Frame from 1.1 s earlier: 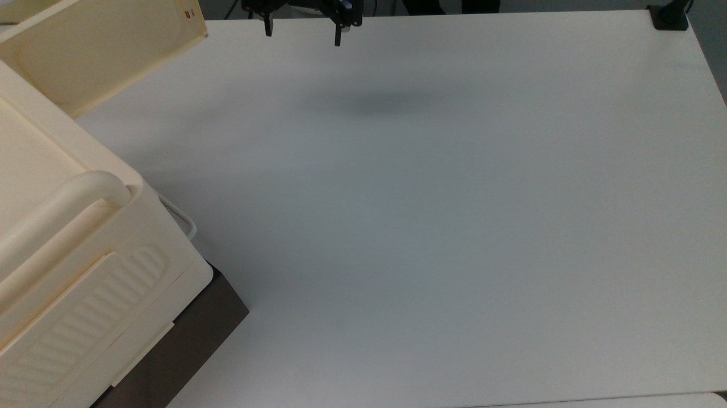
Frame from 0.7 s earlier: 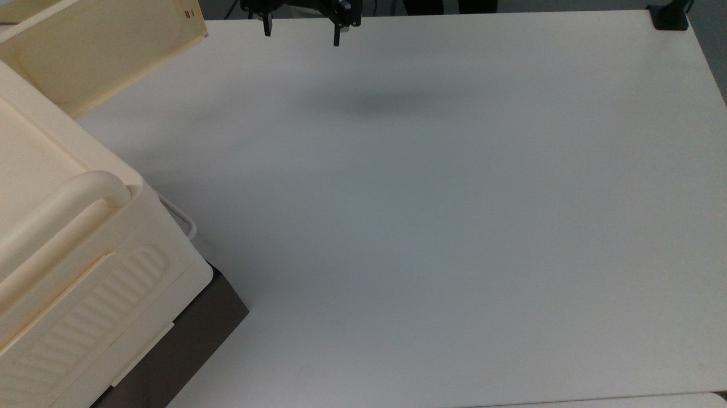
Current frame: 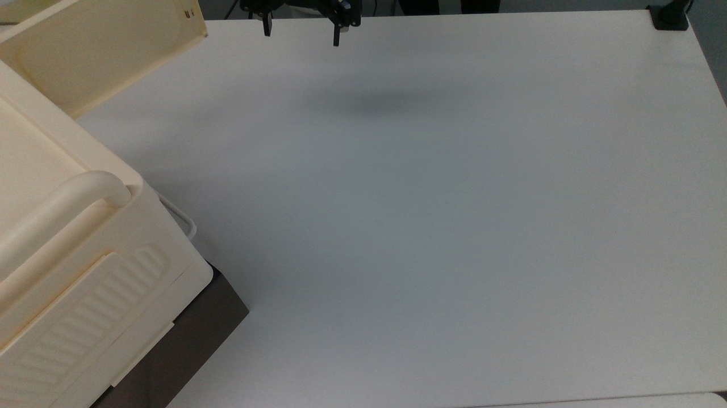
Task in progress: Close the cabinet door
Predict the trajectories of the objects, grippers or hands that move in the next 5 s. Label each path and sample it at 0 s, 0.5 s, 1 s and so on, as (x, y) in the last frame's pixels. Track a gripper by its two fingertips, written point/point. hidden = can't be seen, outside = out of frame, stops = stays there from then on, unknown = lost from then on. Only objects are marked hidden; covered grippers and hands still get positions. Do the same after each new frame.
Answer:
cream cabinet door: (102, 41) (102, 41) (102, 41) (102, 41) (102, 41) (102, 41) (102, 41) (102, 41) (102, 41) (102, 41) (117, 114)
gripper: (273, 36)/(335, 43) (268, 36)/(330, 43) (268, 36)/(330, 43) (282, 42)/(319, 47) (300, 46)/(301, 46) outside outside outside outside outside (113, 59)/(113, 60)

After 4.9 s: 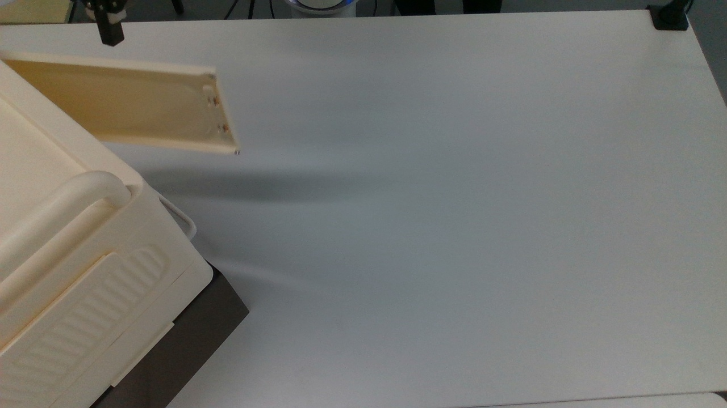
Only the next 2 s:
cream cabinet door: (122, 102) (100, 161) stops
gripper: (118, 48)/(119, 48) (102, 91)/(103, 91) (206, 113)/(207, 113) (299, 74)/(300, 74) (272, 19)/(287, 19)

